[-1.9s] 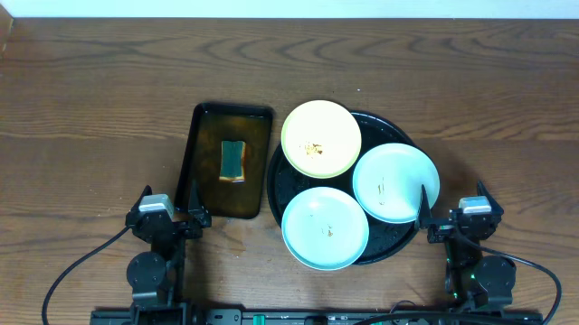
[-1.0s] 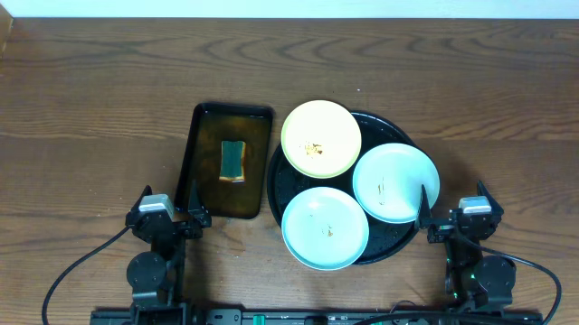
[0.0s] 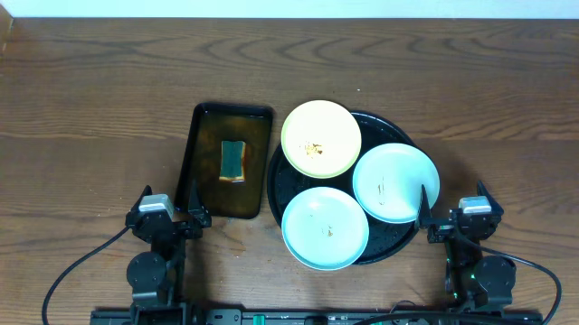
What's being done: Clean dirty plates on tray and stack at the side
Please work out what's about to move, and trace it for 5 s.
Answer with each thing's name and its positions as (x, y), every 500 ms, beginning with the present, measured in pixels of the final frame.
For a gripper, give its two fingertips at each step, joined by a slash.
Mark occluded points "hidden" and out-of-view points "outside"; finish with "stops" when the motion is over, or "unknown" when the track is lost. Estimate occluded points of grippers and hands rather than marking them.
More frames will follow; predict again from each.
robot's left gripper: (150, 189)/(193, 183) (150, 189)/(193, 183) (150, 189)/(193, 183) (150, 189)/(192, 183) (151, 190)/(193, 182) (155, 182)/(197, 175) (160, 180)/(201, 173) (155, 166)/(198, 159) (163, 153)/(203, 146) (175, 141)/(215, 137) (206, 151)/(241, 152)
robot's right gripper: (423, 186)/(474, 182) (423, 186)/(474, 182) (423, 186)/(475, 182) (425, 186)/(475, 186) (426, 182)/(475, 186) (409, 176)/(454, 178) (419, 171)/(466, 178) stops

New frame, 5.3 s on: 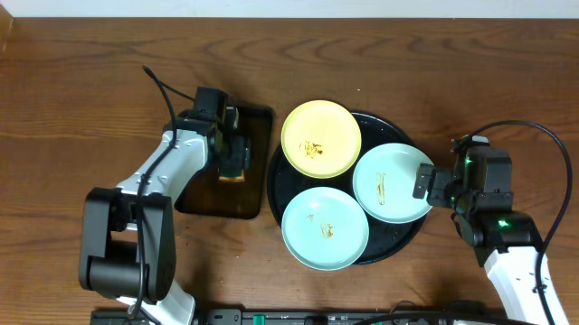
green and orange sponge: (233, 161) (233, 161) (234, 162) (234, 162) (234, 158) (233, 156) (233, 153) (231, 137) (229, 109) (230, 140) (239, 150)
robot's left gripper: (217, 158)/(246, 159) (224, 157)/(246, 159) (226, 161)/(242, 162) (233, 164)/(235, 164) (232, 164)/(233, 164) (229, 156)/(231, 156) (229, 155)/(231, 155) (226, 132)/(228, 132) (219, 106)/(221, 106) (224, 144)/(226, 144) (234, 158)/(236, 158)
robot's right gripper: (419, 170)/(465, 177) (419, 170)/(465, 177) (419, 171)/(465, 178) (419, 173)/(464, 180) (416, 172)/(454, 178) (413, 177)/(444, 182) (423, 179)/(434, 181) (428, 180)/(430, 180) stops

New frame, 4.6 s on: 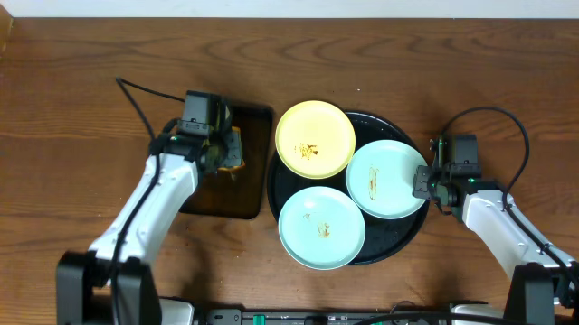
green and orange sponge: (231, 149) (242, 151) (318, 144) (352, 170) (379, 188) (372, 174) (333, 155) (286, 135) (253, 132) (244, 132) (244, 132)
light blue plate: (388, 179) (388, 179) (388, 179) (388, 179) (388, 178) (387, 176) (386, 177) (385, 178) (383, 181) (380, 185) (378, 186)
light blue plate: (321, 227) (321, 227) (321, 227) (321, 227) (321, 227) (321, 227) (321, 227) (320, 227) (316, 228) (311, 227) (307, 226)
robot's left gripper: (227, 151)/(229, 151) (238, 149)/(240, 149) (312, 141)/(314, 141) (366, 167)/(367, 167) (383, 192)/(385, 192) (369, 167)/(371, 168) (355, 149)/(357, 150) (282, 128)/(283, 128) (239, 126)/(241, 126) stops
robot's right gripper: (428, 180)/(428, 180) (428, 180)/(428, 180) (428, 180)/(428, 180) (428, 181)/(428, 181) (428, 181)/(428, 181) (426, 182)/(426, 182) (426, 183)/(428, 183) (424, 183)/(433, 185) (419, 184)/(424, 185) (416, 184)/(424, 186) (412, 189)/(423, 192)

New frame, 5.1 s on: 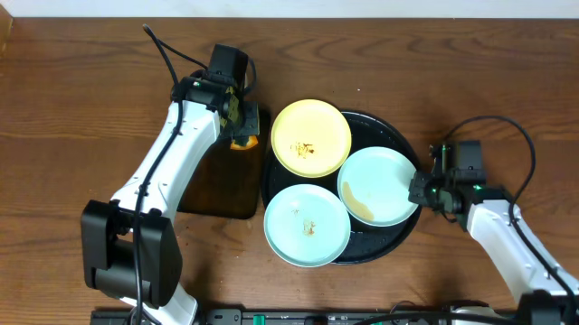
light blue plate: (378, 186) (378, 186) (378, 186) (380, 179) (384, 168) (389, 157) (414, 142) (382, 135) (391, 127) (444, 136) (486, 143)
robot's right gripper: (411, 185)/(422, 188) (411, 194)/(422, 197) (406, 197)/(417, 202) (407, 193)/(417, 197) (412, 183)/(412, 183) (431, 157)/(431, 157) (455, 132)/(455, 132) (410, 119)/(410, 119) (427, 119)/(427, 119) (517, 135)/(517, 135) (521, 149)/(531, 154)

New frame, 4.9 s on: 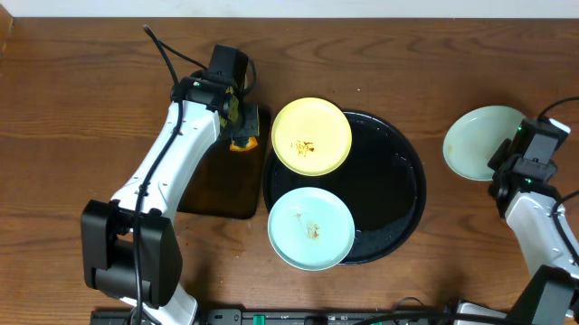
green and orange sponge: (244, 133) (244, 133) (244, 133) (244, 133) (255, 136) (295, 152) (340, 176) (372, 195) (366, 189) (358, 178) hidden
yellow plate: (311, 136) (311, 136) (311, 136) (311, 136) (315, 129) (318, 125) stops
light blue plate: (311, 228) (311, 228) (311, 228) (313, 225) (339, 205) (363, 191) (368, 189) (368, 189) (369, 187) stops
robot's left gripper: (238, 129)/(240, 129) (238, 129)/(240, 129) (238, 129)/(240, 129) (238, 129)/(240, 129) (246, 132)/(248, 132) (293, 146)/(295, 146) (354, 174)/(356, 175) (372, 195)/(374, 196) (361, 180)/(363, 181) (346, 169)/(348, 170) (325, 148)/(327, 148)
robot's right gripper: (528, 154)/(531, 155) (432, 158)/(445, 162) (349, 207)/(365, 205) (348, 219)/(351, 219) (377, 200)/(377, 200) (407, 191)/(407, 191) (408, 191)/(408, 191) (408, 192)/(408, 192) (409, 191)/(409, 191) (409, 192)/(409, 192) (400, 194)/(409, 195)

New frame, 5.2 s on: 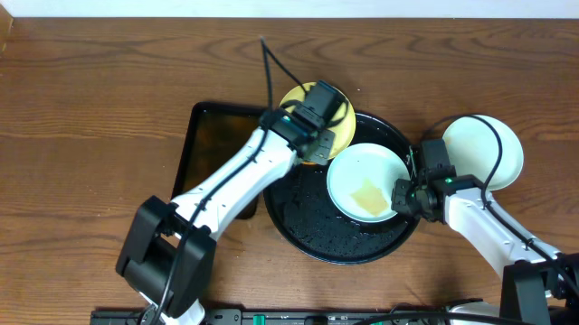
green and orange sponge: (316, 149) (270, 137) (234, 138) (226, 152) (228, 161) stops
yellow plate: (316, 122) (310, 124) (313, 124) (313, 124) (313, 124) (313, 124) (313, 123) (313, 119) (311, 112) (302, 90) (302, 90)
light blue plate: (368, 182) (366, 181) (368, 182) (368, 182) (368, 182) (368, 182) (368, 181) (369, 176) (369, 171) stops
robot's left gripper: (308, 142)/(309, 142) (264, 133)/(266, 133) (229, 135)/(230, 135) (221, 150)/(222, 150) (223, 164)/(225, 164) stops
robot's right gripper: (399, 200)/(408, 202) (403, 194)/(403, 194) (418, 180)/(418, 180) (419, 183)/(421, 184) (406, 189)/(411, 190) (405, 195)/(413, 197) (401, 191)/(401, 191) (394, 185)/(394, 185) (410, 175)/(410, 175) (416, 164)/(416, 164) (406, 176)/(413, 177)

